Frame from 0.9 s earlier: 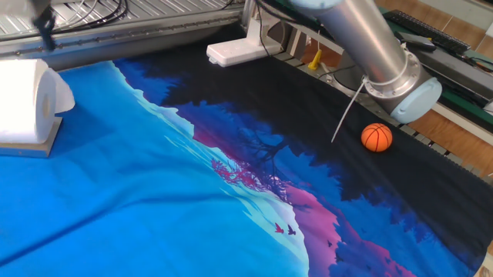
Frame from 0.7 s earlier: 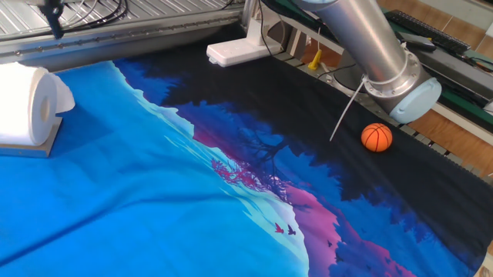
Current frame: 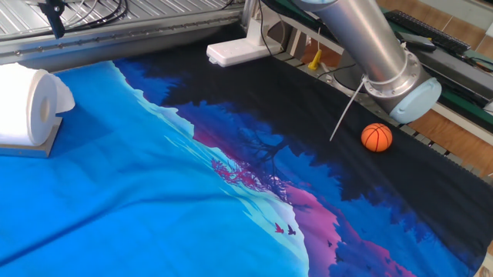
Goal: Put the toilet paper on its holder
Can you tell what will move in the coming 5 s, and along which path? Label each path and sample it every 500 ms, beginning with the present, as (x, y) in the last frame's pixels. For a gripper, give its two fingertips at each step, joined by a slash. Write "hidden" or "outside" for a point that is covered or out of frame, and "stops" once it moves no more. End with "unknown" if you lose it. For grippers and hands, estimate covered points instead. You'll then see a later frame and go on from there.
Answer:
white toilet paper roll: (21, 104) (21, 104) (21, 104) (21, 104) (19, 102) (18, 100) (16, 98) (13, 95) (14, 98) (12, 100) (8, 98)
robot gripper: (1, 24)/(59, 37) (0, 18)/(59, 31) (7, 11)/(65, 23) (42, 15)/(100, 25) (48, 36)/(107, 47) (47, 61)/(107, 75) (45, 86)/(107, 102) (39, 66)/(101, 88) (42, 70)/(105, 91) (43, 83)/(108, 98) (37, 85)/(104, 100)

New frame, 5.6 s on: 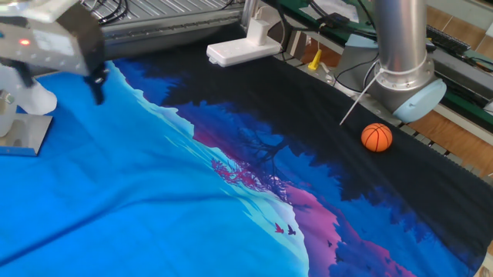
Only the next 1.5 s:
robot gripper: (29, 86)/(99, 103) (49, 60)/(112, 74) (30, 28)/(92, 45) (42, 35)/(99, 58)

